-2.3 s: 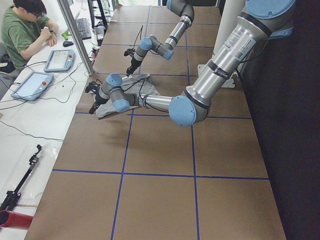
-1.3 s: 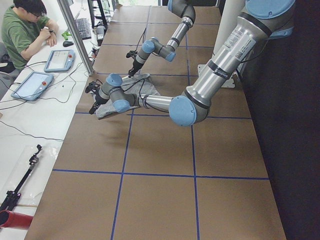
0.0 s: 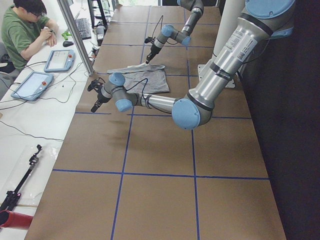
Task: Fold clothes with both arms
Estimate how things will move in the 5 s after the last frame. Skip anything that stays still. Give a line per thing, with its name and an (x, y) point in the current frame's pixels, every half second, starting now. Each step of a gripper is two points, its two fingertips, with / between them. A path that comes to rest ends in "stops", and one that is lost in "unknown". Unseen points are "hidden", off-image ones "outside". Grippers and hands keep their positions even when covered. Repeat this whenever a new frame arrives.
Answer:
striped shirt: (138, 81) (141, 79) (144, 77) (145, 76) (145, 76) (145, 76) (145, 76) (145, 76) (146, 75) stops
robot's right gripper: (146, 64)/(146, 64) (155, 62)/(156, 62) (157, 62)/(159, 59) (162, 62)/(162, 55) (169, 67)/(167, 60) (172, 68)/(169, 63) (173, 68)/(171, 65) (172, 66)/(172, 66) (169, 63)/(169, 63) (170, 58)/(170, 58) (174, 59)/(173, 58)

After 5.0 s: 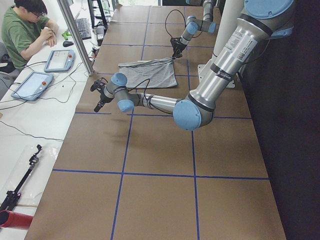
robot's right gripper: (174, 59)/(173, 58) (172, 60)/(170, 53) (161, 61)/(159, 53) (160, 62)/(158, 55) (161, 63)/(158, 55) (161, 64)/(159, 56) (162, 64)/(159, 56) (159, 60)/(156, 52) (157, 57)/(154, 49) (157, 60)/(154, 53) (163, 64)/(161, 59)

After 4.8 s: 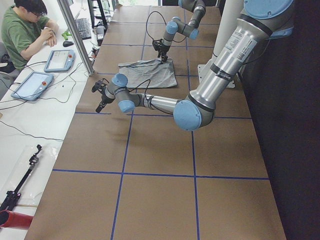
robot's right gripper: (162, 64)/(159, 58) (163, 64)/(162, 61) (162, 63)/(162, 61) (162, 61)/(162, 61) (164, 56)/(164, 56) (165, 58)/(164, 55) (157, 59)/(155, 51) (148, 62)/(146, 54) (146, 61)/(143, 53) (144, 58)/(142, 50) (142, 53)/(139, 44)

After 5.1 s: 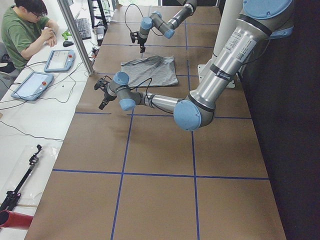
robot's left gripper: (101, 109)/(108, 100) (101, 108)/(108, 99) (101, 108)/(108, 99) (102, 108)/(109, 99) (102, 108)/(109, 99) (102, 108)/(109, 99) (102, 107)/(109, 98) (117, 96)/(122, 85) (146, 85)/(148, 74) (172, 82)/(170, 72) (175, 82)/(173, 78)
robot's right gripper: (141, 53)/(139, 45) (137, 60)/(136, 51) (140, 64)/(138, 56) (141, 64)/(140, 56) (140, 62)/(138, 53) (138, 56)/(136, 47) (135, 52)/(133, 43) (142, 49)/(140, 43) (150, 51)/(150, 47) (152, 52)/(153, 49) (153, 52)/(154, 48)

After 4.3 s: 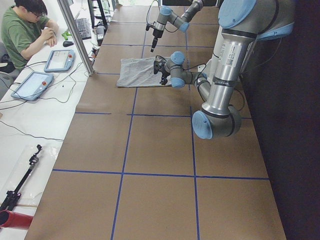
robot's left gripper: (161, 83)/(161, 72) (175, 82)/(173, 74) (175, 83)/(173, 79) (175, 85)/(173, 81) (175, 85)/(174, 81) (176, 85)/(175, 82) (177, 84)/(176, 82) (177, 82)/(177, 82) (177, 82)/(177, 81) stops
robot's right gripper: (152, 52)/(152, 49) (152, 51)/(153, 48) (153, 52)/(154, 49) (153, 52)/(154, 49) (153, 52)/(154, 49) (153, 52)/(154, 49) (153, 52)/(154, 49) (153, 52)/(155, 49) (164, 57)/(167, 54) (171, 62)/(174, 59) (168, 63)/(172, 60)

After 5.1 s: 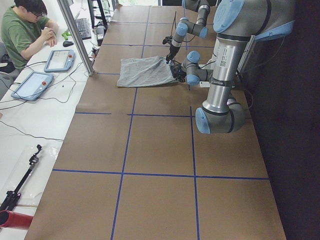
striped shirt: (147, 72) (147, 72) (147, 72) (146, 72) (146, 72) (146, 72) (148, 71) (156, 71) (160, 72) (158, 74) (156, 76)
robot's left gripper: (177, 80)/(177, 79) (177, 80)/(177, 79) (177, 80)/(177, 79) (177, 79)/(177, 79) (177, 79)/(177, 79) (177, 79)/(177, 79) (178, 73)/(178, 73) (186, 58)/(186, 57) (179, 60)/(179, 60) (162, 67)/(162, 67) (156, 73)/(155, 73)
robot's right gripper: (167, 64)/(171, 60) (167, 64)/(170, 61) (167, 65)/(170, 62) (167, 65)/(169, 63) (167, 65)/(168, 63) (168, 64)/(168, 64) (168, 61)/(168, 61) (175, 50)/(175, 50) (174, 51)/(175, 51) (162, 57)/(162, 57) (152, 60)/(152, 60)

